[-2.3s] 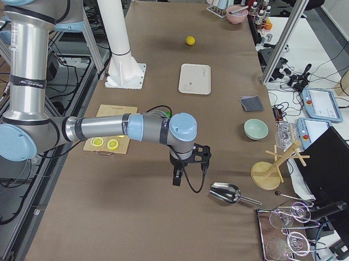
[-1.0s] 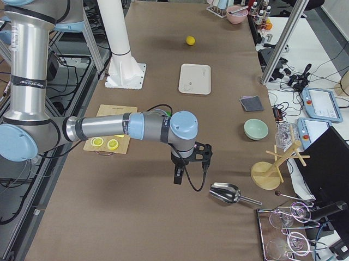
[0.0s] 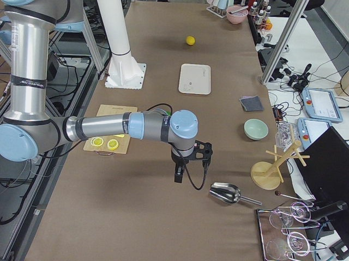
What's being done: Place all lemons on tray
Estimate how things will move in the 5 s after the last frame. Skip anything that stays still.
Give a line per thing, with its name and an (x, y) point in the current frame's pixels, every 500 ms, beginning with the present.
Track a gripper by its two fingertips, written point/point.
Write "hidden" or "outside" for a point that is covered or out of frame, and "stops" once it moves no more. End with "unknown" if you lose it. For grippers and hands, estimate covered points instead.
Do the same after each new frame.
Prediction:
green lemon: (166, 116) hidden hidden (166, 116) (166, 116) (166, 116) (166, 116) (166, 116) (166, 116) (170, 113) (177, 105)
robot's left gripper: outside outside outside outside outside/(208, 2) (208, 1)/(208, 4) (208, 1)/(208, 4) (208, 0)/(207, 4) (208, 0)/(208, 4) (208, 3)/(207, 6) (205, 14)/(203, 17)
robot's right gripper: (182, 159)/(179, 179) (187, 151)/(186, 170) (194, 136)/(195, 154) (200, 112)/(202, 127) (196, 103)/(196, 117) (183, 103)/(182, 115) (172, 105)/(172, 117) (166, 108)/(166, 119) (164, 110)/(164, 121) (170, 110)/(170, 117) (178, 102)/(178, 109)

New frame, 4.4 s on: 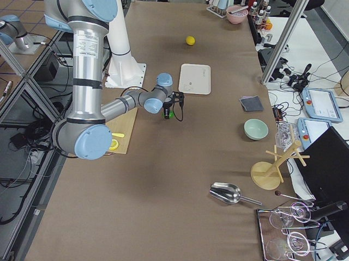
green lemon: (168, 115) (175, 107) (183, 99) (188, 93) (191, 88) (194, 85) (196, 83) (198, 80) (200, 79) (198, 81) (196, 83)
yellow lemon: (190, 41) (190, 41) (190, 41) (190, 41) (190, 41) (190, 41) (190, 41) hidden hidden hidden (202, 56)
robot's left gripper: (208, 2)/(207, 5) (206, 10)/(204, 14) (202, 21)/(198, 24) (198, 31)/(192, 34) (196, 35)/(189, 38) (195, 38)/(188, 41) (194, 41)/(187, 43) (190, 44)/(185, 45) (198, 48)/(194, 49) (202, 51)/(199, 53) (202, 56)/(200, 58)
robot's right gripper: (168, 111)/(168, 118) (176, 104)/(176, 111) (184, 95)/(184, 103) (187, 89)/(187, 97) (190, 85)/(191, 92) (193, 82)/(193, 89) (195, 80)/(195, 87) (197, 78)/(197, 85) (201, 76)/(202, 83) (199, 79)/(200, 85) (195, 81)/(196, 87)

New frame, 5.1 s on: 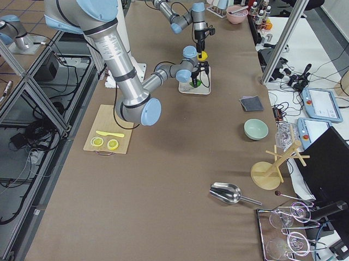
yellow lemon: (202, 56) hidden hidden hidden (191, 70) stops
robot's left gripper: (202, 57)/(200, 59) (197, 65)/(195, 68) (193, 70)/(191, 73) (200, 63)/(198, 68) (216, 46)/(213, 51) (220, 31)/(217, 36) (218, 14)/(216, 19) outside outside outside outside
robot's right gripper: (195, 81)/(196, 87) (201, 73)/(202, 84) (210, 72)/(211, 84) (213, 79)/(214, 91) (214, 98)/(218, 110) (219, 111)/(223, 124) (223, 130)/(231, 145) (214, 152)/(223, 169) (196, 162)/(201, 181) (192, 164)/(197, 184) (191, 165)/(196, 184)

